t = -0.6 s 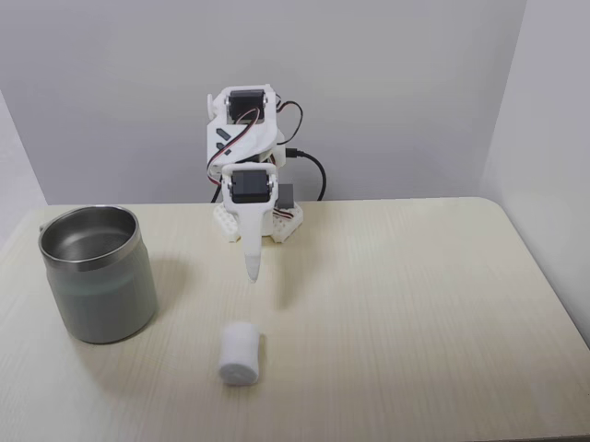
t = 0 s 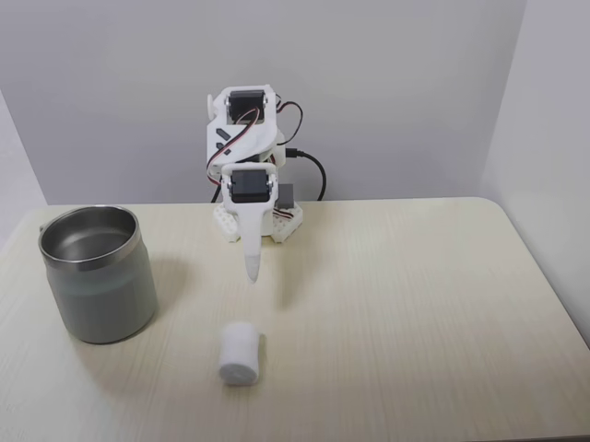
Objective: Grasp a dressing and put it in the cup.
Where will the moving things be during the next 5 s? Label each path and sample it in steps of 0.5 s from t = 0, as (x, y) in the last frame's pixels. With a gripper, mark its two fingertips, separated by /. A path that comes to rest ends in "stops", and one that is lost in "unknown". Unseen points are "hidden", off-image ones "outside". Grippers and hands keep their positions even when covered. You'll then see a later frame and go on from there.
white rolled dressing: (240, 354) (240, 354) (240, 354) (240, 354) (240, 354) (240, 354) (234, 355) (219, 347) (206, 269) (128, 178) (84, 169)
white robot gripper: (253, 280)/(253, 274) (249, 250)/(242, 246) (246, 221)/(232, 219) (256, 252)/(222, 245) (269, 316)/(213, 301) (259, 352)/(206, 335) (257, 365)/(215, 349) (234, 352)/(202, 335) (220, 282)/(193, 259) (132, 199)/(130, 176) (83, 189)/(90, 169)

